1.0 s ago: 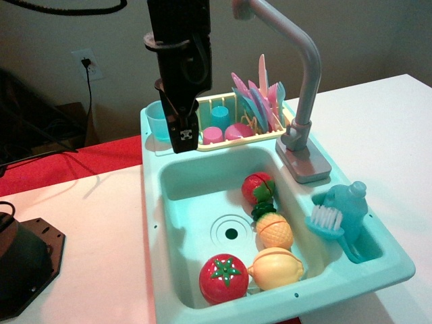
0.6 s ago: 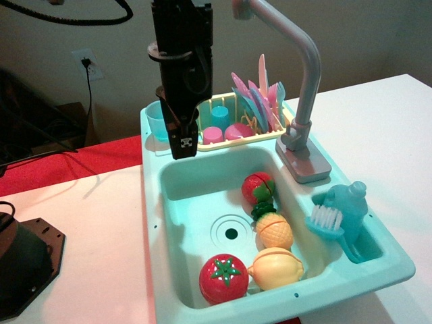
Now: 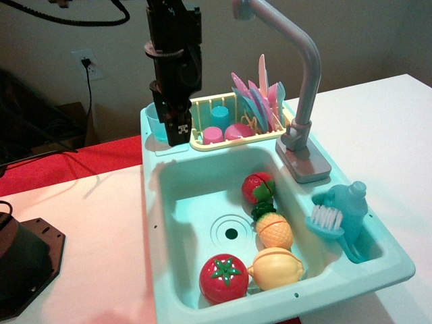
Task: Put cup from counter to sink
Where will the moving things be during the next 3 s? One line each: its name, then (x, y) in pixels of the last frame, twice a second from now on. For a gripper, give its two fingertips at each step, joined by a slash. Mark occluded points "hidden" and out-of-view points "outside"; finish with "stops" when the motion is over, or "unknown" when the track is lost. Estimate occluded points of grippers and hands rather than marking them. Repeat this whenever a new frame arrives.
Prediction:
translucent blue cup: (162, 121) (163, 122) (163, 123) (164, 126) (166, 130) (177, 149) (187, 169)
black robot gripper: (179, 144)/(167, 120) (172, 130)/(161, 108) (171, 134)/(160, 112) (174, 141)/(163, 120) (172, 138)/(166, 126) (182, 162)/(177, 147) (192, 185)/(187, 169)

